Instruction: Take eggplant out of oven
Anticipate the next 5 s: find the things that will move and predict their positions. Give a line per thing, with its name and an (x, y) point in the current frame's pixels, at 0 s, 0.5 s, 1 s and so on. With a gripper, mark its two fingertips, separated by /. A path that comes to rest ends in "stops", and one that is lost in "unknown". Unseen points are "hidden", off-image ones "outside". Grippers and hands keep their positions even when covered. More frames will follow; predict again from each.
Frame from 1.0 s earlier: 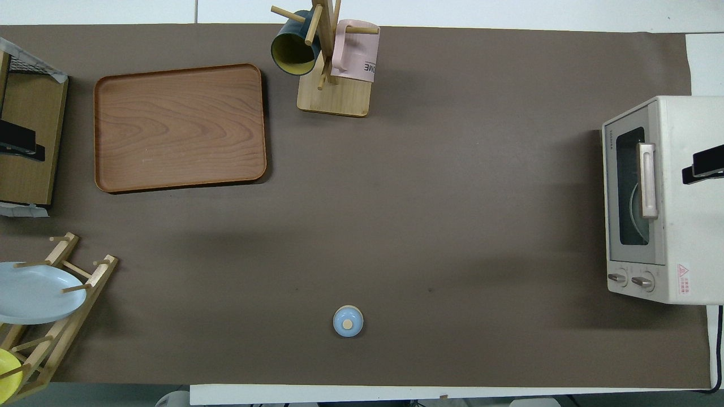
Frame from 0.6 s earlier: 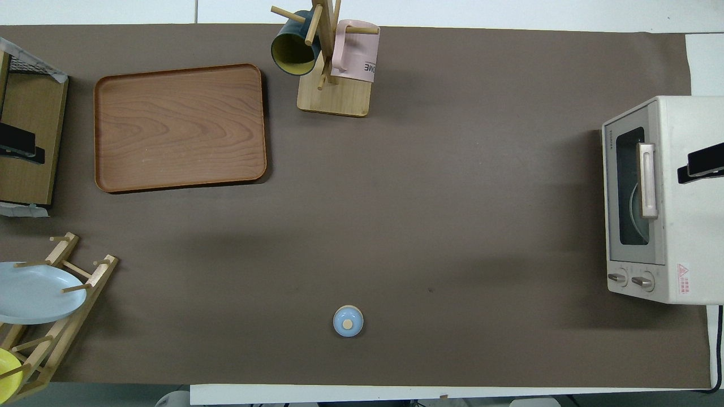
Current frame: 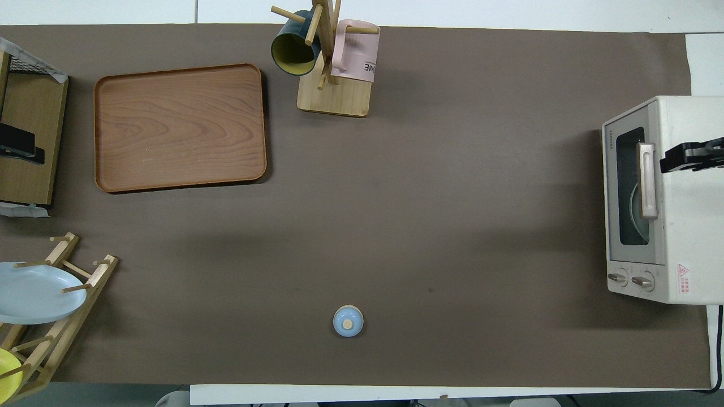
toaster oven door: (632, 185) (632, 185) (622, 186) (576, 190) stops
pale green plate: (624, 209) (624, 209) hidden (624, 209) (624, 209) (624, 209) (624, 209) (624, 209) (585, 205) (518, 197) (403, 196)
dark purple eggplant: hidden hidden hidden (613, 208) (613, 208) (613, 208) (613, 208) hidden hidden (509, 197) (405, 198)
robot's right gripper: (696, 165)/(665, 167) (654, 170)/(653, 170) (626, 171)/(626, 171) (534, 166)/(533, 166) (499, 157)/(491, 156) (582, 181)/(551, 172) (594, 189)/(562, 182) (594, 199)/(563, 193) (584, 200)/(580, 199) (502, 186)/(501, 186) (330, 189)/(329, 189)

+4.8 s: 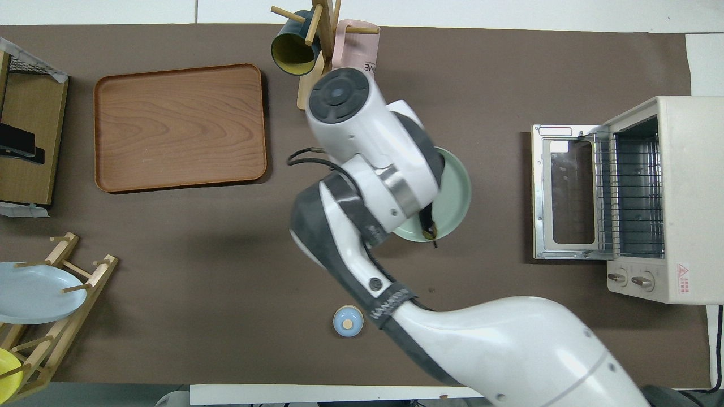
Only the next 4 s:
toaster oven door: (571, 192) (571, 192) (571, 192) (571, 192) (576, 191) (594, 188) (630, 185) stops
pale green plate: (425, 194) (366, 199) (346, 200) (346, 200) (346, 200) (345, 196) (342, 185) stops
dark purple eggplant: (425, 198) (370, 199) (352, 199) (352, 199) (352, 199) (333, 185) (251, 138) (167, 117) (176, 121)
robot's left gripper: (34, 156)/outside (40, 178)/outside (197, 169)/(148, 181) (338, 182)/(301, 197) (357, 192)/(320, 205) (352, 196)/(333, 203) (220, 126)/(208, 130) (168, 120)/(155, 121) (164, 118)/(129, 122)
robot's right gripper: (379, 188)/(378, 187) (311, 187)/(305, 185) (387, 144)/(367, 137) (506, 177)/(506, 177) (525, 189)/(525, 189) (559, 177)/(559, 177) (668, 159)/(644, 160) outside/(697, 175) outside/(671, 173)

